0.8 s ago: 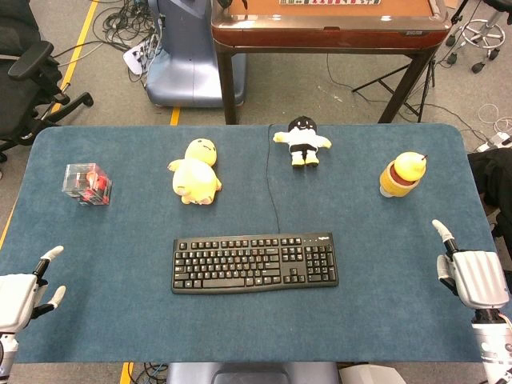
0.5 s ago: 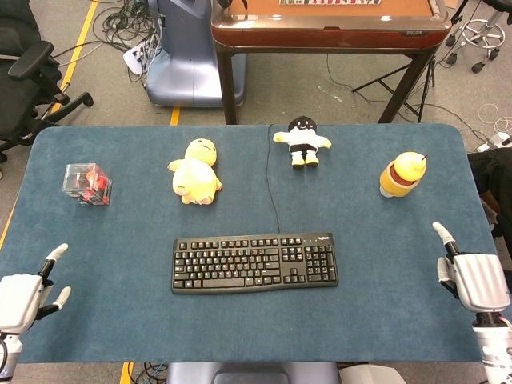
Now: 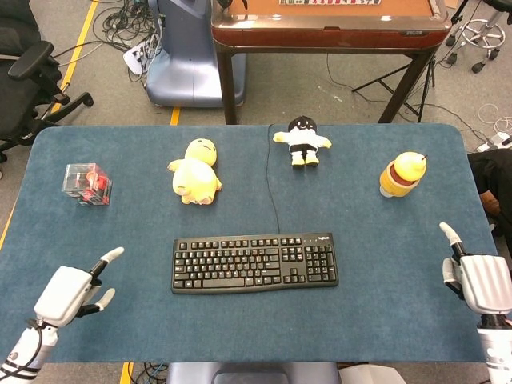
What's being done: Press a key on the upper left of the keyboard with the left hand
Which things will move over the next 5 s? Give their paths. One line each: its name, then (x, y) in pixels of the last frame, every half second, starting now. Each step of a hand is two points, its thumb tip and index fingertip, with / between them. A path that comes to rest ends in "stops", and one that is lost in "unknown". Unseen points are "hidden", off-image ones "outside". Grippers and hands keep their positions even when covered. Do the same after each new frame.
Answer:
left robot hand: (112, 290)/(122, 250) (145, 289)/(163, 256) (164, 290)/(186, 261) (172, 289)/(193, 262) (174, 288)/(195, 262) (174, 286)/(194, 261) (176, 285)/(196, 260) (176, 285)/(196, 261) (176, 286)/(196, 262) (174, 283)/(193, 258) (166, 279)/(186, 251)

